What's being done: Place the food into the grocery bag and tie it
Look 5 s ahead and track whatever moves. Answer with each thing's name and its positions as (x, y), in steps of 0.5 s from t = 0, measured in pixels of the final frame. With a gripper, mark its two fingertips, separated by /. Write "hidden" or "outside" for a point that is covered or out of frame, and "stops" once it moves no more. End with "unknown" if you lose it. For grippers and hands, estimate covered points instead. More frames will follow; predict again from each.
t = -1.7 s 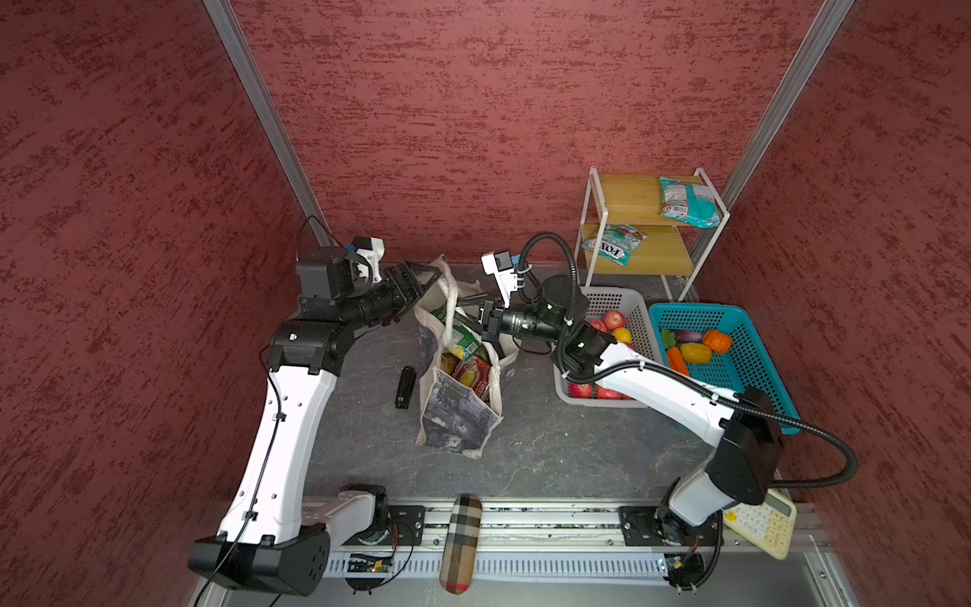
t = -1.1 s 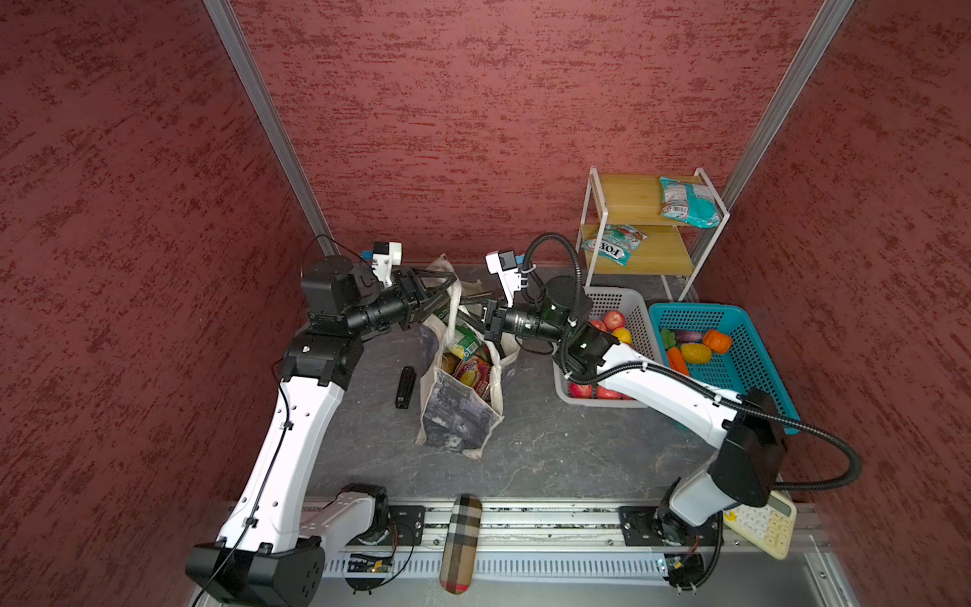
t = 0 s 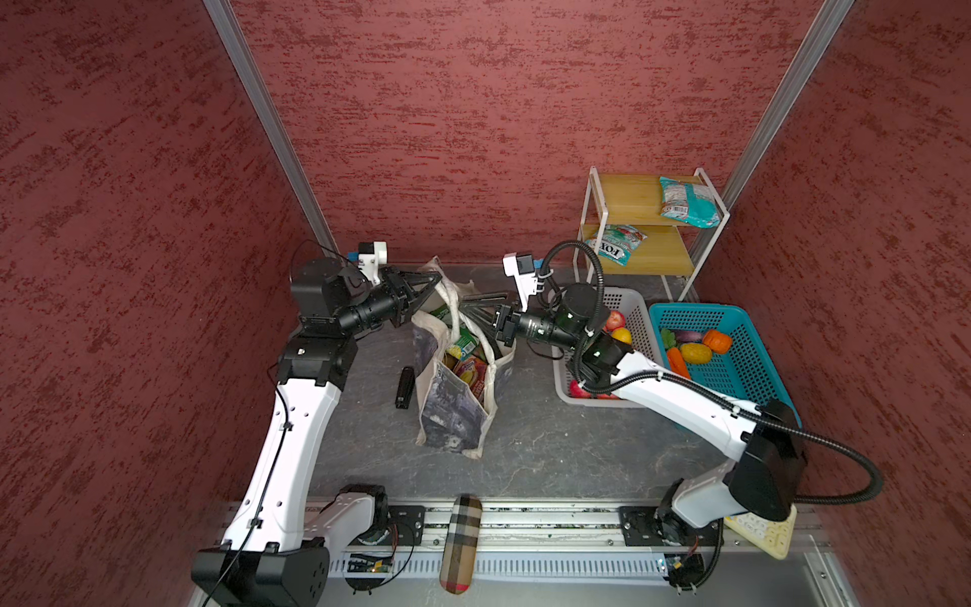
robot's left gripper: (440, 279)/(440, 276) (442, 274)/(443, 272) (452, 265)/(453, 263) (456, 265)/(456, 263) (456, 271)/(457, 269) (453, 287)/(454, 286) (449, 289)/(450, 288) (447, 290)/(449, 289) (443, 285)/(444, 284) (449, 277)/(450, 276) (448, 275)/(449, 274)
robot's right gripper: (459, 305)/(463, 300) (491, 286)/(494, 283) (470, 316)/(472, 313) (465, 323)/(465, 314) (455, 329)/(453, 312) (452, 320)/(448, 299) (447, 310)/(445, 294) (441, 302)/(443, 291) (443, 290)/(445, 287) (440, 300)/(444, 292) (440, 296)/(441, 294)

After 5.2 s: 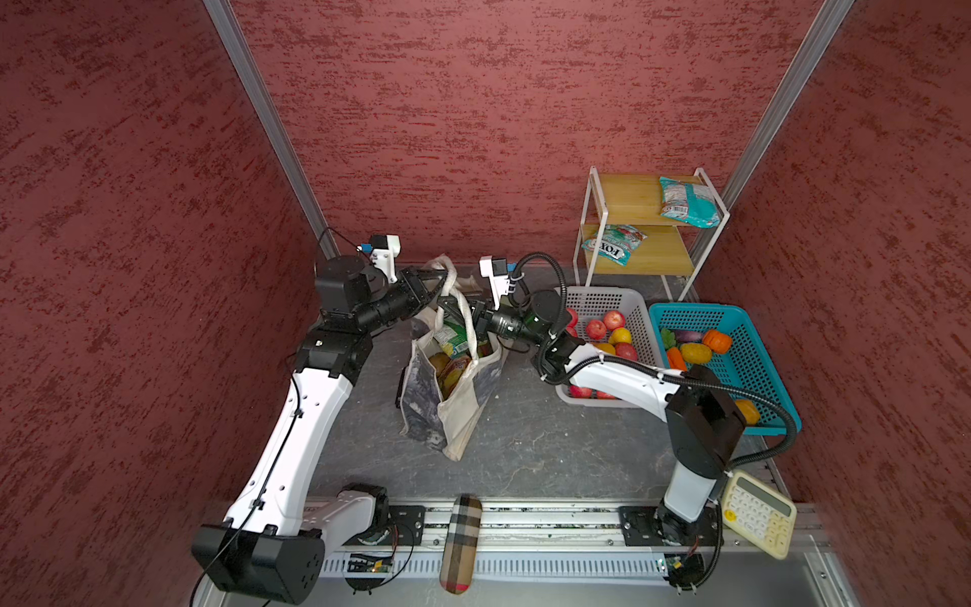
cream and grey grocery tote bag: (451, 366) (452, 366) (455, 365) (461, 365) (466, 364) (482, 367) (489, 369) (492, 374) (493, 377) (491, 363) (493, 349)
robot's left gripper: (447, 275)/(448, 274) (437, 275)/(438, 273) (420, 290)/(421, 288) (409, 306)/(410, 305) (395, 322)/(396, 320) (377, 329)/(377, 327) (381, 330)/(381, 328) (384, 335)/(383, 333) (382, 337)/(382, 335) (384, 314)/(384, 313) (429, 273)/(430, 272)
robot's right gripper: (440, 297)/(441, 296) (450, 308)/(451, 307) (462, 309)/(463, 308) (485, 310)/(487, 310) (512, 314)/(514, 313) (557, 325)/(559, 325) (564, 329)/(566, 328) (574, 339)/(576, 339) (574, 340)/(576, 340) (569, 317)/(571, 317) (551, 277)/(553, 276)

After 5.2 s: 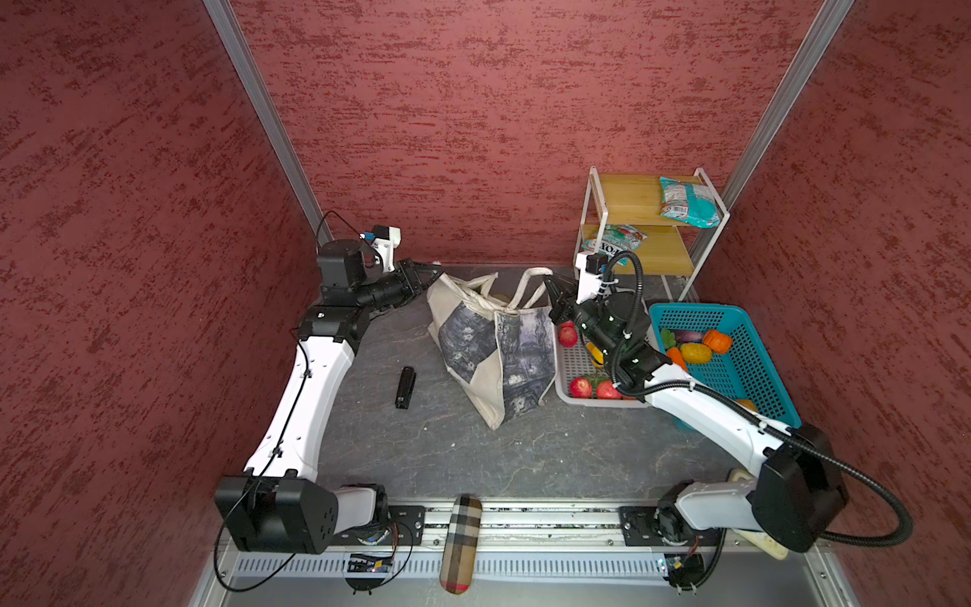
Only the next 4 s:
robot's left gripper: (441, 271)/(442, 270) (434, 285)/(445, 278) (417, 307)/(441, 294) (378, 323)/(413, 308) (337, 351)/(374, 328) (350, 355)/(387, 337) (350, 355)/(387, 340) (370, 343)/(406, 336) (373, 340)/(409, 334)
robot's right gripper: (544, 275)/(546, 275) (540, 289)/(553, 284) (543, 304)/(576, 287) (575, 317)/(614, 304) (628, 342)/(672, 347) (654, 350)/(694, 364) (645, 336)/(683, 346) (644, 332)/(681, 341) (641, 331)/(678, 339)

